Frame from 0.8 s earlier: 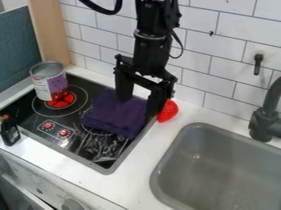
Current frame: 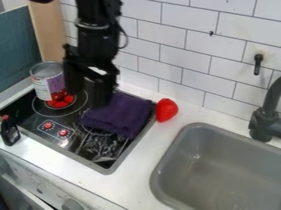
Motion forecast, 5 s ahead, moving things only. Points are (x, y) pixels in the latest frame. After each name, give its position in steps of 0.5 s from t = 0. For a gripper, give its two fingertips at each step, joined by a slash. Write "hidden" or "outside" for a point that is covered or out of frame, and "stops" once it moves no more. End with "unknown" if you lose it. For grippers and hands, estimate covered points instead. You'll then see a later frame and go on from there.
small black bottle with red cap: (10, 131) (10, 131) (10, 131) (10, 131) (10, 131) (10, 131) (10, 131) (19, 124) (29, 117) (70, 104) (137, 120)
black robot gripper: (73, 94)/(100, 108) (38, 95)/(64, 108) (8, 101)/(30, 115) (0, 109)/(11, 123) (0, 112)/(9, 126) (0, 116)/(16, 128) (0, 121)/(23, 131) (13, 114)/(31, 122) (26, 107)/(38, 113) (65, 96)/(78, 100) (130, 111)/(145, 114)

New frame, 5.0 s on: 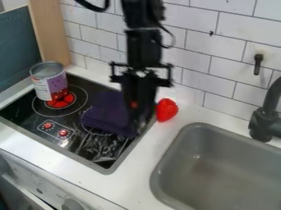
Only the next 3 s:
small black bottle with red cap: (137, 120) (142, 140) (143, 150) (141, 157) (138, 157) (135, 157) (133, 156)
black robot gripper: (130, 111)/(145, 114) (138, 130)/(151, 135) (138, 139)/(151, 144) (136, 145)/(149, 150) (128, 136)/(147, 143) (117, 123)/(144, 132) (111, 116)/(143, 125)

